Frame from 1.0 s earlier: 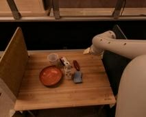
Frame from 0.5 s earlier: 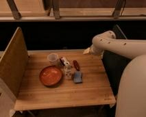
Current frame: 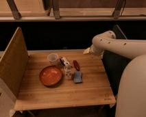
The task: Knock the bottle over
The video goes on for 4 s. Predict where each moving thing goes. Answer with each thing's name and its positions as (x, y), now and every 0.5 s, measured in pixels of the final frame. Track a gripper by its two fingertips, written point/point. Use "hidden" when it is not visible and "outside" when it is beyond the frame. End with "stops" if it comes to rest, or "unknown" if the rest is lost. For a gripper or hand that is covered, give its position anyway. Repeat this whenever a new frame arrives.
robot's right gripper: (99, 58)/(84, 55) (98, 58)/(84, 55) (94, 58)/(88, 57) (87, 63)/(86, 63) (81, 72)/(80, 72) (79, 73)/(78, 73) (73, 81)/(72, 81) (71, 75)/(70, 76) (69, 68)/(68, 69)

